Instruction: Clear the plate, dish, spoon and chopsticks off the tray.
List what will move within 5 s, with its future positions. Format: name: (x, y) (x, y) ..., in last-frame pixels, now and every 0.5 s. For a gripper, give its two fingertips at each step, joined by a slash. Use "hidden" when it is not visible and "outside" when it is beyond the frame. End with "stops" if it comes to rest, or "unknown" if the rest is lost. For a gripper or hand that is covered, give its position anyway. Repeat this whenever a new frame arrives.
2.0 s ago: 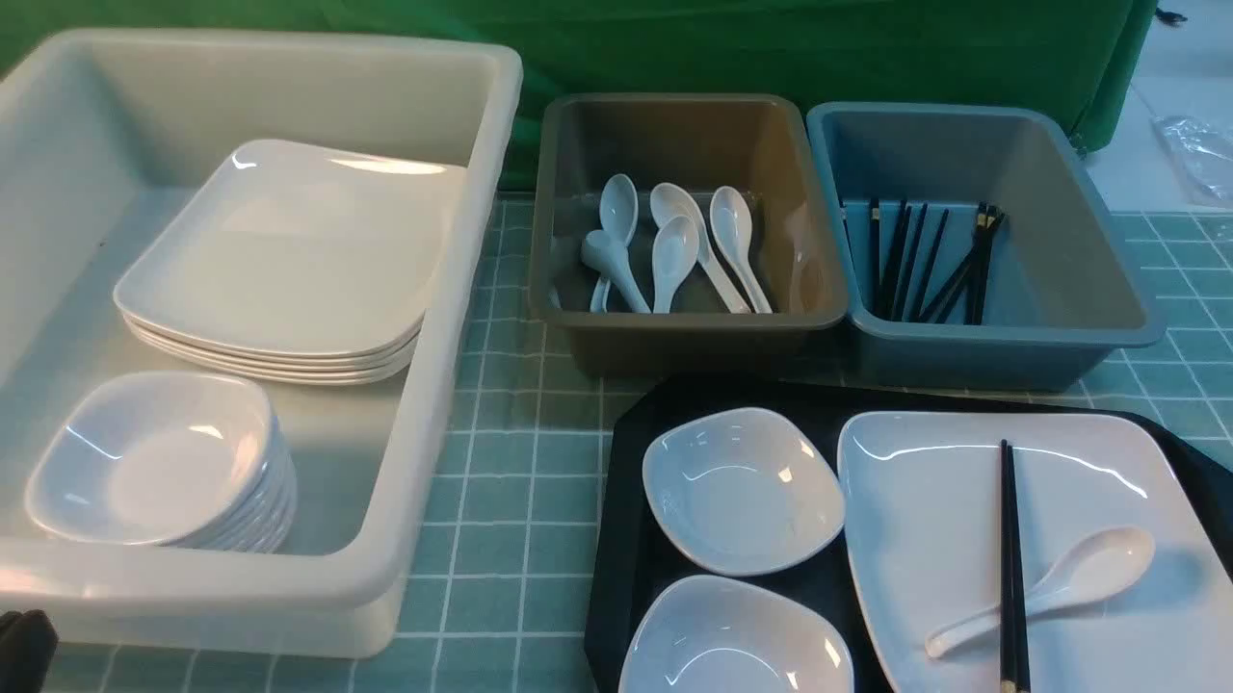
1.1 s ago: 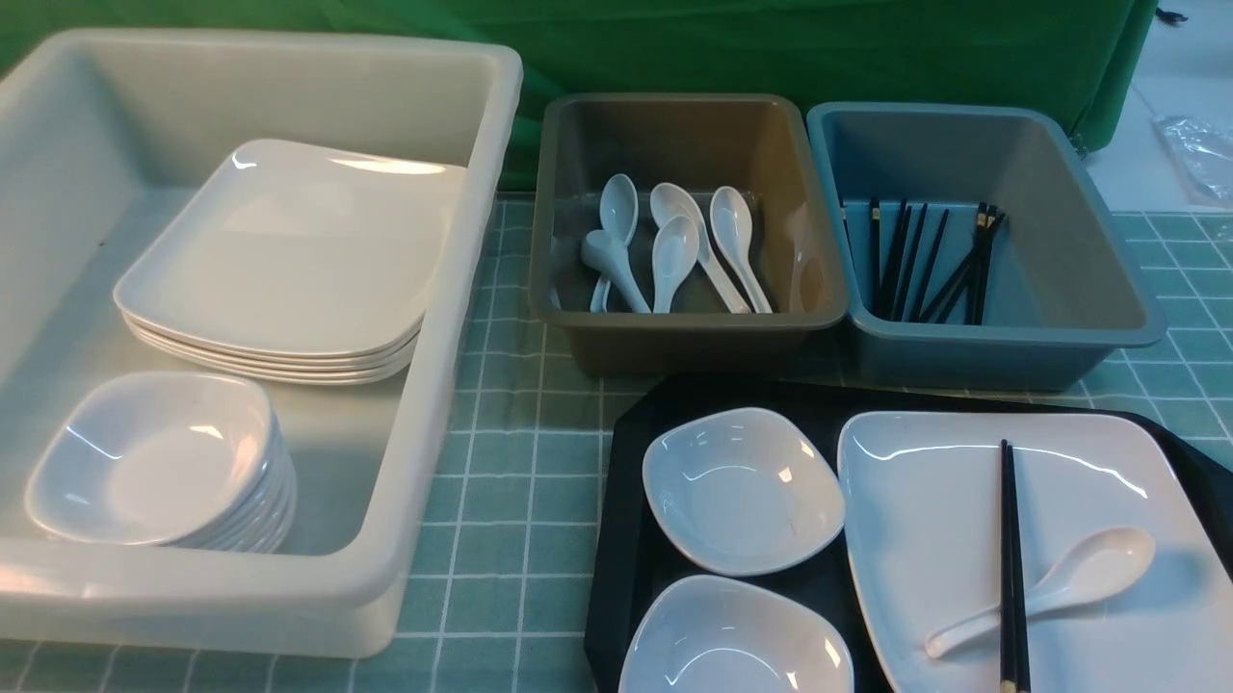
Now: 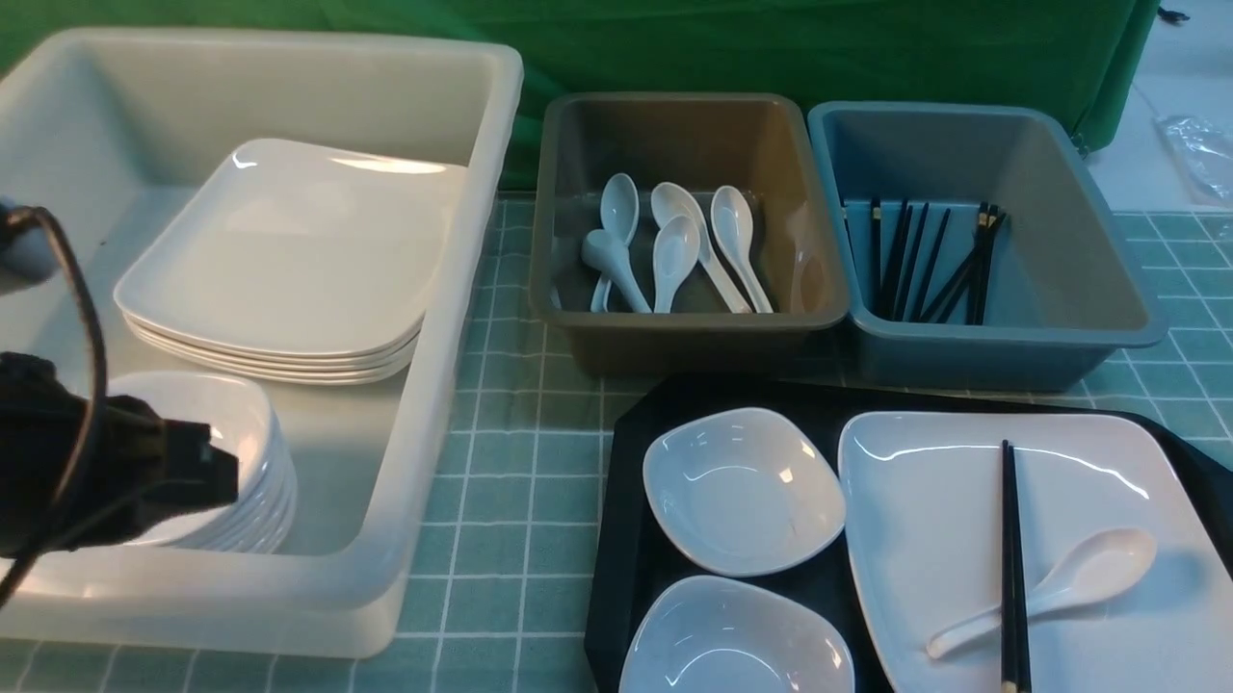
pair of black chopsticks: (1011, 574) (1011, 574) (1011, 574) (1013, 554) (1055, 224) (996, 196) (948, 263) stops
white soup spoon: (1052, 589) (1052, 589) (1052, 589) (1048, 587) (1045, 584) (1045, 584) (1041, 584) (1036, 582) (1053, 548) (979, 440) (743, 303)
robot's left gripper: (210, 482)/(211, 482) (379, 650)/(379, 650) (432, 670)/(432, 670) (436, 665)/(436, 665) (445, 644)/(447, 645) (441, 653)/(442, 654) (449, 637)/(451, 637) (443, 654)/(444, 655) (443, 658)/(444, 658) (450, 645)/(452, 646) outside
robot's right gripper: outside (1141, 644)/(1158, 646) (977, 654)/(1061, 660) (1007, 649)/(1031, 650) (1059, 257)/(1083, 260) (946, 196)/(968, 200) (1010, 273)/(1050, 273) (1109, 506)/(1196, 514) (1083, 541)/(1109, 546) (1009, 220)/(1025, 223) (751, 129)/(779, 136)

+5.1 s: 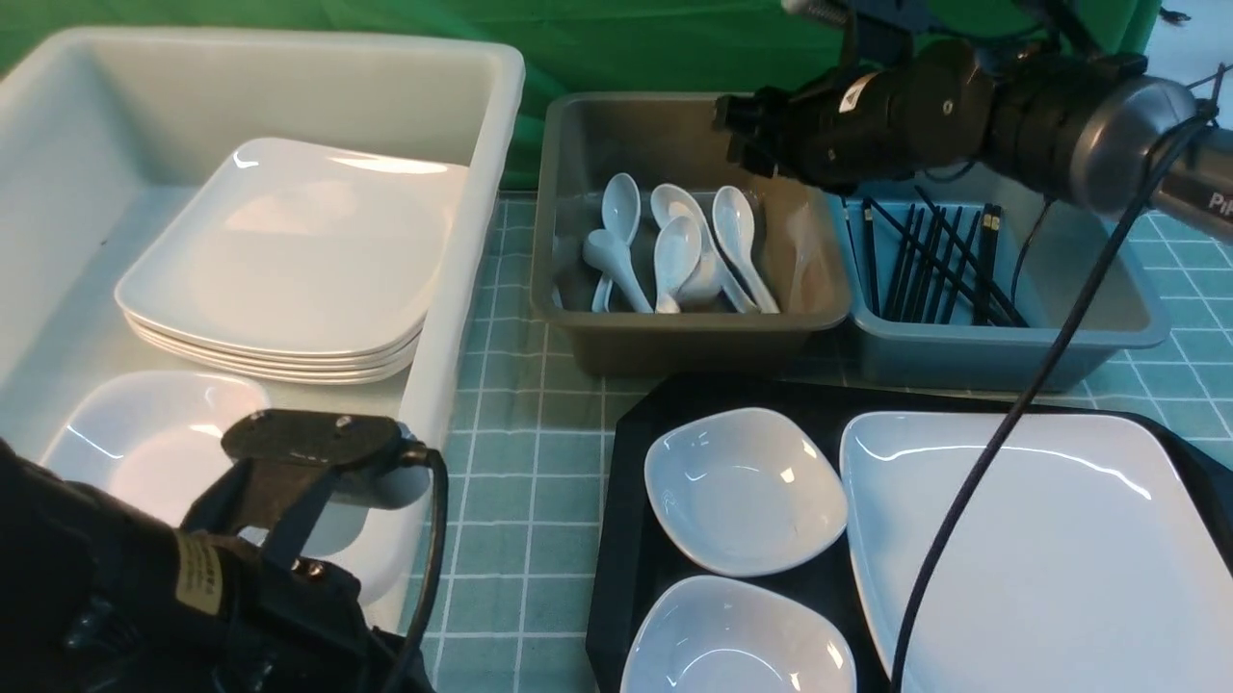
small white dish: (736, 662) (736, 662) (736, 662) (738, 663) (744, 666) (752, 649) (519, 463) (176, 274) (164, 362) (152, 450) (152, 450)
robot's left gripper: outside outside (664, 597)/(682, 608) (663, 556)/(728, 608) (676, 603)/(737, 647) (685, 632)/(699, 642) (569, 401)/(573, 402) outside outside outside/(21, 323) (520, 364)/(527, 365)
robot's right gripper: (735, 139)/(779, 152) (1016, 87)/(1024, 85) outside outside outside outside outside outside outside stops

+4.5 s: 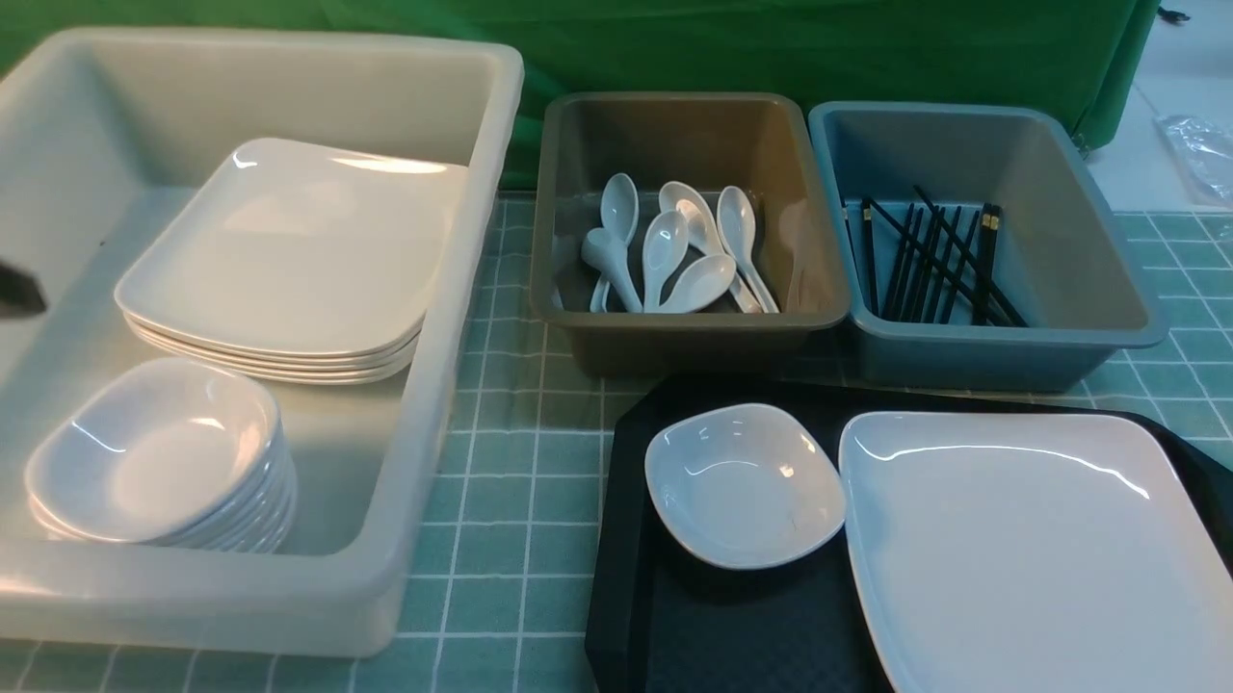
small white dish: (744, 485) (744, 485) (744, 485) (744, 485) (761, 508) (598, 490) (390, 462) (182, 435) (145, 437) stops
robot's left gripper: outside/(21, 323) (520, 364)/(527, 365) (670, 381)/(745, 412) (680, 417)/(750, 455) (692, 481)/(712, 491) (689, 389)/(692, 390) (218, 113)/(222, 112) (43, 404)/(46, 403) outside/(17, 414) (274, 375)/(276, 375) (368, 475)/(368, 475)
robot's right gripper: outside outside outside outside outside outside outside outside outside (1020, 652)/(1055, 627) outside/(936, 643)

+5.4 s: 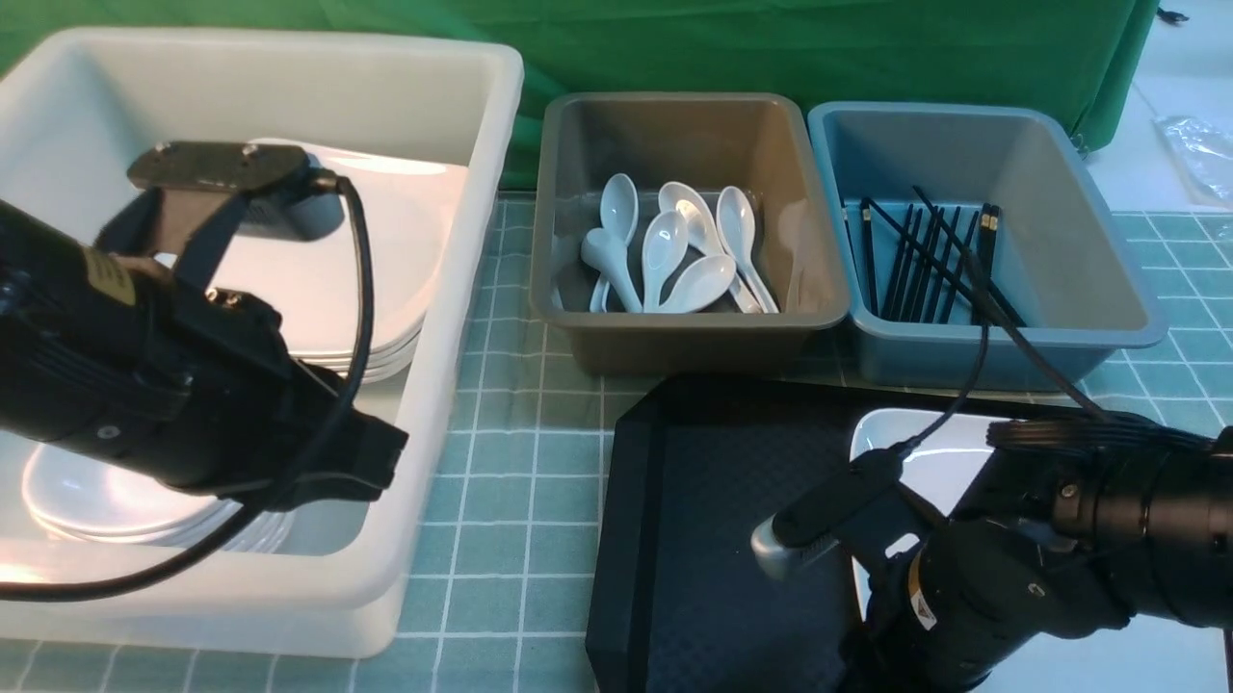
white square plate: (1048, 574) (999, 547) (921, 492) (887, 424) (739, 325) (562, 218) (385, 112) (347, 161) (310, 211) (266, 244) (283, 241)
robot's left gripper: (366, 473)/(366, 473) (279, 483)/(280, 483) (239, 478)/(241, 478) (151, 475)/(153, 476) (143, 483)/(145, 483) (217, 448)/(219, 448) (43, 476)/(45, 476) outside stops
robot's right gripper: outside/(902, 667) (856, 627)/(869, 615) (856, 495)/(866, 485) (851, 349)/(862, 339) (810, 185)/(822, 176) outside (302, 83)/(309, 71) (216, 200)/(219, 187) (206, 279)/(208, 267) (253, 322)/(266, 272) (290, 298)/(302, 263)

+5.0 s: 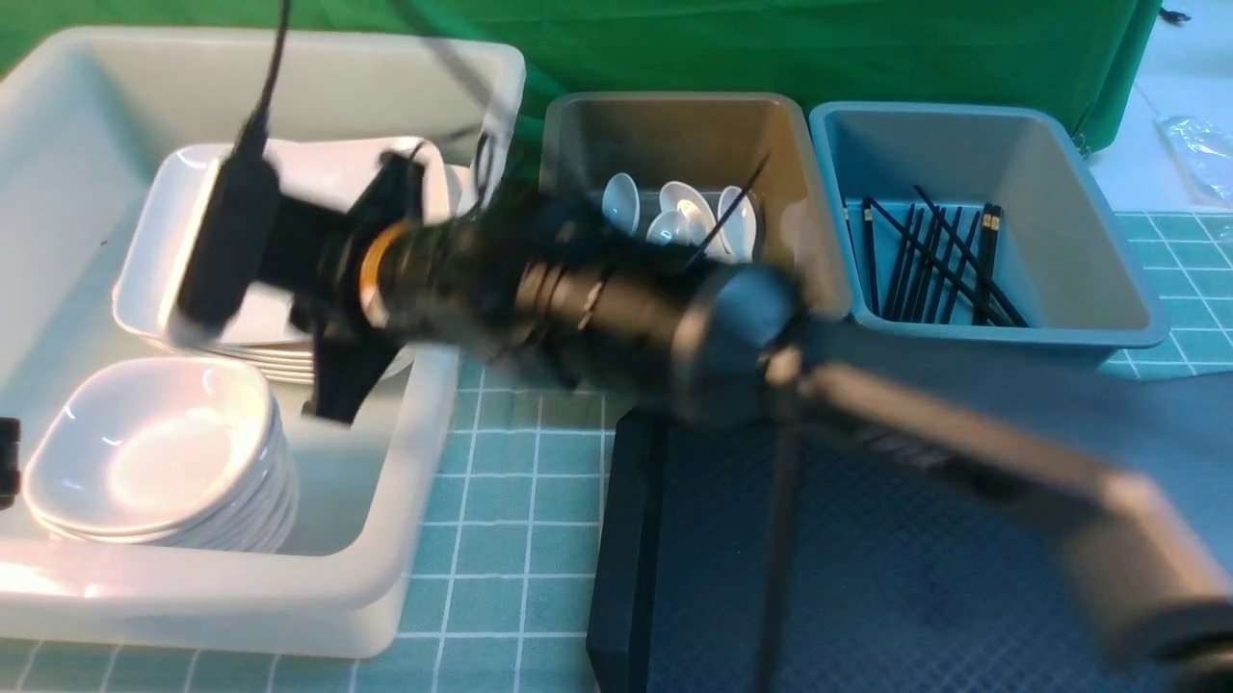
robot's left gripper: outside (61, 429)/(64, 429) (108, 186)/(110, 186) (97, 350)/(99, 350) (104, 302)/(106, 302) (93, 302)/(95, 302) (139, 342)/(140, 342) (109, 249)/(110, 249) (396, 279)/(397, 279) (428, 323)/(429, 323) (403, 303)/(404, 303)
robot's right gripper: (290, 298)/(302, 263) outside outside outside outside outside outside outside outside outside outside

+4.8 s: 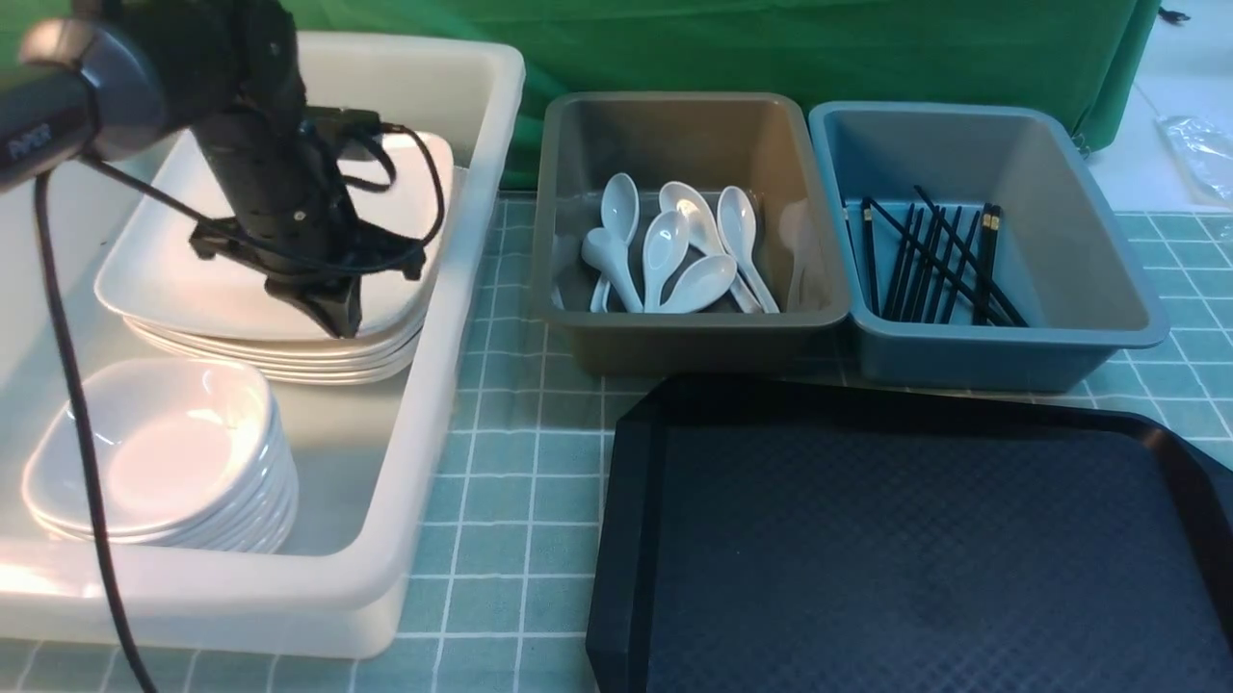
robot's left gripper: (349, 327)/(350, 327) (366, 251)/(367, 251) (379, 328)/(380, 328) (354, 176)/(355, 176) (244, 239)/(246, 240) (155, 508)/(157, 508) (152, 508)/(154, 508) (4, 472)/(7, 473) (26, 635)/(29, 635) stops

